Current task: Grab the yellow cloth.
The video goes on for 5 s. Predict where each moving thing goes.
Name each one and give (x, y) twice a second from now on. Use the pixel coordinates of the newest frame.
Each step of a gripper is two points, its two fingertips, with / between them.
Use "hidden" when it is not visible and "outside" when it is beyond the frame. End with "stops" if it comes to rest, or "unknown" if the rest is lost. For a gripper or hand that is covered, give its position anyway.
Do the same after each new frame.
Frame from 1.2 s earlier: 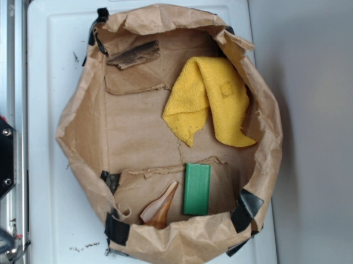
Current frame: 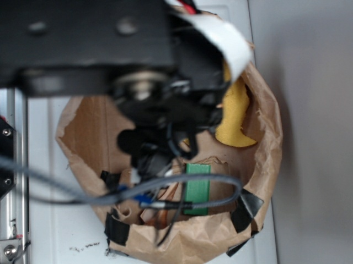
robot's right gripper: (164, 108)/(161, 177) (182, 100)/(174, 164) (192, 101)/(189, 155) (199, 106)/(197, 153) (210, 98)/(212, 147) (209, 87)/(217, 136) (213, 83)/(230, 129) (221, 90)/(244, 132) (225, 105)/(243, 142) (228, 116)/(239, 139) (225, 125)/(230, 138)

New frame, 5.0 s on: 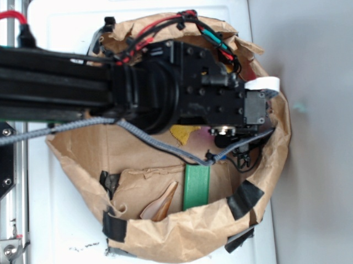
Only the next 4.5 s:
yellow cloth: (211, 99) (209, 98) (209, 98) (209, 98) (209, 98) (209, 98) (210, 98) (209, 98) (204, 102) (196, 109)
robot's right gripper: (225, 125)/(230, 138) (192, 108)/(197, 121) (172, 96)/(178, 114) (180, 95)/(206, 127) (196, 87)/(232, 119) (208, 83)/(247, 112) (213, 90)/(247, 119) (219, 100)/(240, 120) (219, 105)/(232, 118) (201, 111)/(209, 122)

